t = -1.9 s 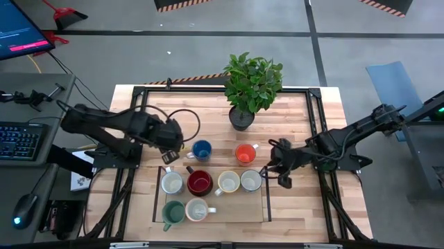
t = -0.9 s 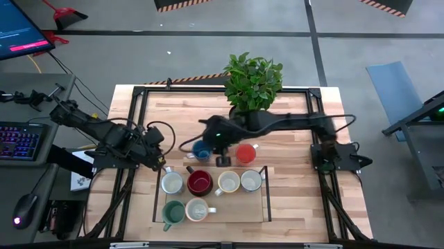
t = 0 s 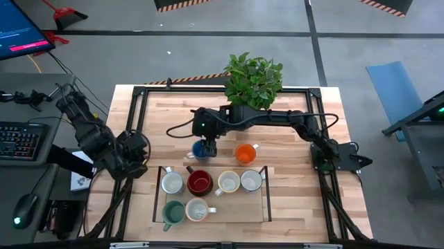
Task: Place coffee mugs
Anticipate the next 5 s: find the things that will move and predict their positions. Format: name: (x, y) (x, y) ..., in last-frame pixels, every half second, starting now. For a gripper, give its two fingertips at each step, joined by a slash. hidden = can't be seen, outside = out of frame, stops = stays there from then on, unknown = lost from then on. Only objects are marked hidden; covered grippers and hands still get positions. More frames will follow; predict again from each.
blue mug with white handle: (201, 151) (201, 151) (201, 151) (201, 151) (201, 151) (200, 150) (200, 140) (230, 183) (237, 203) (241, 207) (247, 206)
robot's left gripper: (147, 153)/(149, 157) (143, 163)/(145, 167) (143, 172)/(146, 176) (140, 178)/(142, 182) stops
robot's right gripper: (200, 144)/(201, 134) (200, 146)/(201, 137) (200, 148)/(201, 138) (200, 149)/(201, 140) (201, 148)/(202, 141) (200, 143)/(200, 143) (198, 129)/(198, 129) (225, 166)/(225, 166) (235, 189)/(235, 189) (238, 197)/(238, 197) (245, 199)/(245, 199)

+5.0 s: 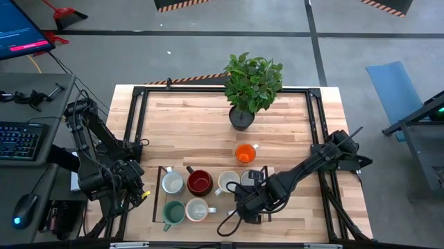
robot's right gripper: (245, 199)/(245, 199) (251, 201)/(251, 201) (251, 201)/(251, 201) (252, 201)/(252, 201) (251, 202)/(252, 201) (250, 202)/(251, 197) (250, 203)/(251, 198) (246, 201)/(246, 196) (233, 175)/(234, 170) (234, 151)/(236, 147) (236, 148)/(238, 144)

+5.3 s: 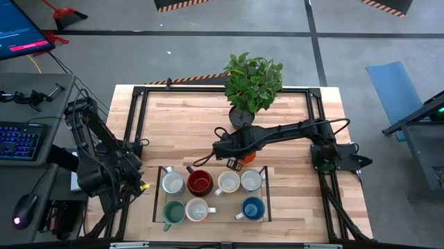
robot's left gripper: (140, 168)/(143, 172) (147, 158)/(150, 161) (148, 155)/(149, 160) (149, 154)/(150, 159) (148, 158)/(149, 163) (151, 163)/(151, 169) stops
robot's right gripper: (238, 149)/(240, 145) (236, 150)/(238, 147) (234, 147)/(236, 143) (231, 143)/(234, 141) (231, 145)/(234, 143) (231, 146)/(234, 143) (231, 148)/(234, 146) (231, 145)/(234, 143) (236, 148)/(240, 146) (233, 154)/(237, 152) (234, 159)/(238, 157)

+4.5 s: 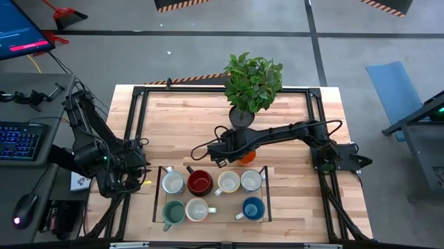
orange mug with white handle: (246, 154) (246, 154) (246, 154) (243, 151) (231, 146) (218, 155) (216, 176) (217, 196) (221, 210) (223, 217) (223, 216)
robot's right gripper: (233, 154)/(237, 152) (234, 159)/(238, 157) (234, 155)/(237, 154) (234, 155)/(234, 154) (220, 145)/(220, 145) (205, 160)/(205, 160) (212, 184)/(212, 184) (214, 210)/(214, 210) (223, 223)/(223, 223) (221, 228)/(221, 228) (218, 228)/(218, 228)

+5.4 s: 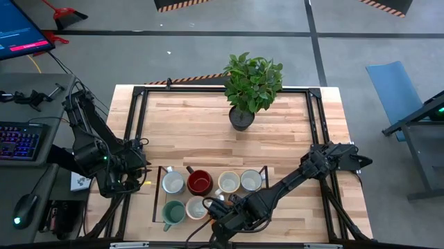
robot's right gripper: (216, 224)/(216, 224) (219, 220)/(219, 220) (220, 217)/(220, 217) (221, 218)/(221, 218) (220, 217)/(220, 217) (219, 218)/(221, 215) (218, 222)/(219, 218) (219, 221)/(221, 218) (215, 210)/(215, 206) (232, 169)/(232, 165) (251, 149)/(251, 145)

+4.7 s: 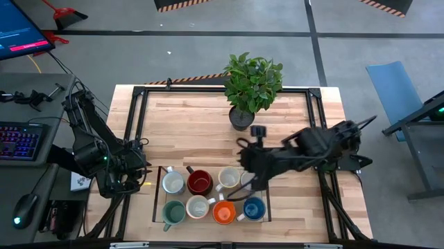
robot's left gripper: (151, 166)/(152, 171) (151, 166)/(152, 171) (151, 166)/(152, 171) (151, 166)/(152, 171) (151, 166)/(152, 171) (151, 166)/(152, 171) (151, 166)/(152, 171) (151, 166)/(152, 171) (151, 166)/(152, 171) (154, 163)/(154, 168) (171, 141)/(172, 146)
robot's right gripper: (238, 160)/(238, 156) (257, 152)/(258, 148) (269, 157)/(268, 153) (273, 154)/(272, 151) (272, 149)/(272, 146) (272, 148)/(272, 145) (277, 145)/(277, 142) stops

